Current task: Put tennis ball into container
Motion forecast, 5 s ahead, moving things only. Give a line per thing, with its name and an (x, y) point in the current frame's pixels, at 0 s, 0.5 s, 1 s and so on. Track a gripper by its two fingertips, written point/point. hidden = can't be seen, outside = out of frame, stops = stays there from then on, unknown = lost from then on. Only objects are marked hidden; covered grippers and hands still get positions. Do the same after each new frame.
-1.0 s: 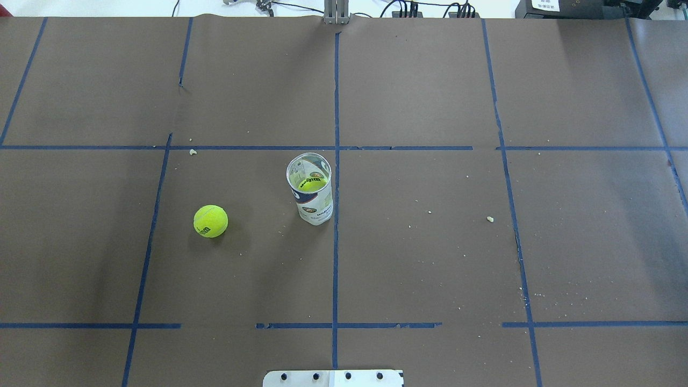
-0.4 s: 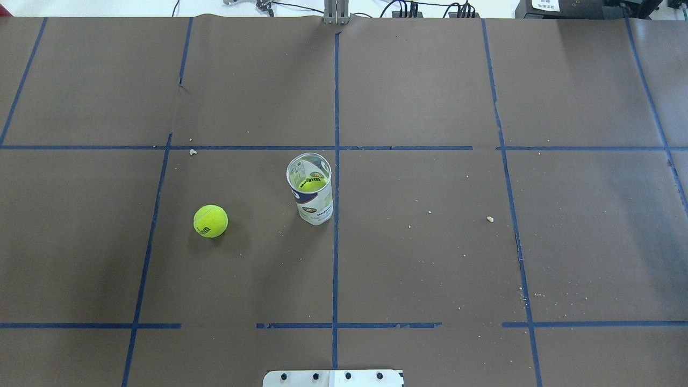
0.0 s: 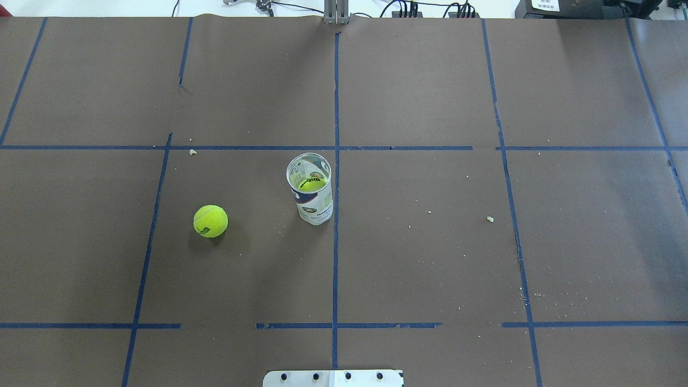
yellow tennis ball: (211, 221) (211, 221) (211, 221) (211, 221) (211, 221) (211, 221) (212, 221) (212, 213) (210, 184) (212, 156) (272, 149)
robot's left gripper: outside (22, 148)/(71, 139) (121, 170)/(166, 162) (168, 191)/(212, 188) (182, 203)/(223, 201) (186, 214)/(226, 212) (189, 219)/(229, 218) (198, 217)/(227, 216) (179, 185)/(210, 182) (192, 156)/(231, 151) (254, 150)/(291, 143)

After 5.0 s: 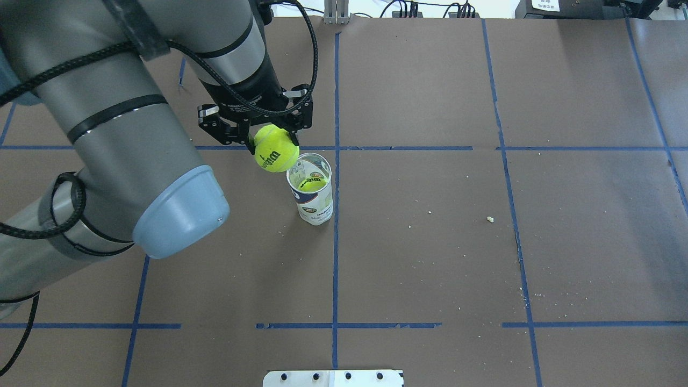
yellow tennis ball: (275, 148) (293, 155) (301, 159) (304, 167) (308, 177) stops
robot's left gripper: (256, 150)/(292, 143) (279, 154)/(313, 148) (285, 161)/(318, 156) (280, 162)/(322, 155) (263, 164)/(316, 156) (221, 153)/(273, 148) (105, 94)/(155, 96) outside outside outside outside

